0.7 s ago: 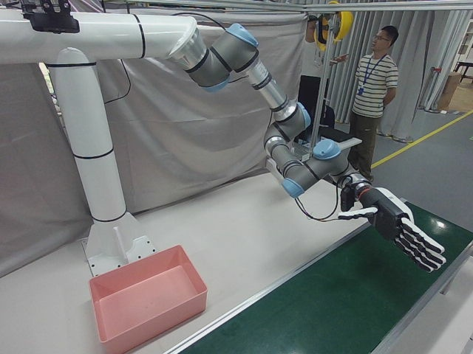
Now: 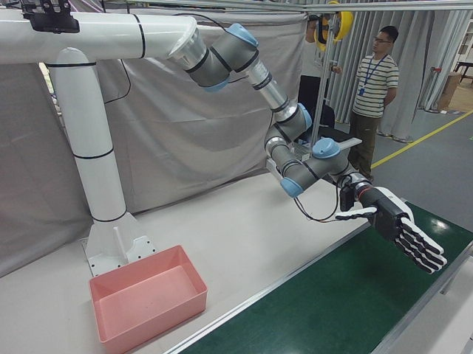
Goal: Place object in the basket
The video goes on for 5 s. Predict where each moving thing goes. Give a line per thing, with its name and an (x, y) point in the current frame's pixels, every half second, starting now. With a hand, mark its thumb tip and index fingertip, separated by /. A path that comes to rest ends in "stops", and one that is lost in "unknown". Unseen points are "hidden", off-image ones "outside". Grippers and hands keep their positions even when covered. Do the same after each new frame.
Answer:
tea bottle with yellow cap: hidden hidden hidden hidden hidden hidden hidden hidden (217, 344) (246, 334) (271, 324)
robot hand: (336, 216)/(442, 251) (337, 226)/(439, 265) (337, 236)/(437, 279) (335, 239)/(434, 282) (332, 237)/(433, 277) (331, 237)/(433, 279) (323, 244)/(424, 288) (314, 252)/(416, 298) (303, 260)/(404, 310) (287, 267)/(385, 326) (277, 272)/(371, 337)

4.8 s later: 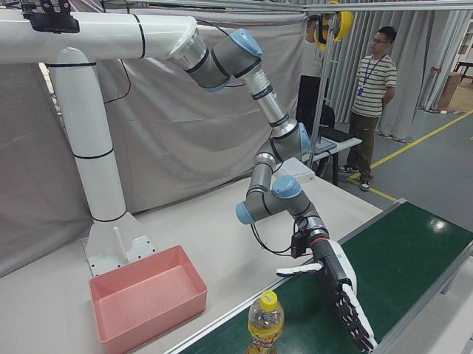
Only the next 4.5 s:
tea bottle with yellow cap: (265, 327) (282, 317) (299, 306) (311, 290) (308, 258) (294, 241) (269, 236) (220, 237) (178, 239) (158, 240)
robot hand: (277, 272)/(372, 336) (276, 273)/(368, 337) (274, 273)/(364, 338) (276, 268)/(353, 322) (286, 249)/(327, 265) (276, 237)/(300, 236) (249, 230)/(272, 232) (201, 232)/(217, 237) (159, 229)/(169, 242) (137, 218)/(149, 241)

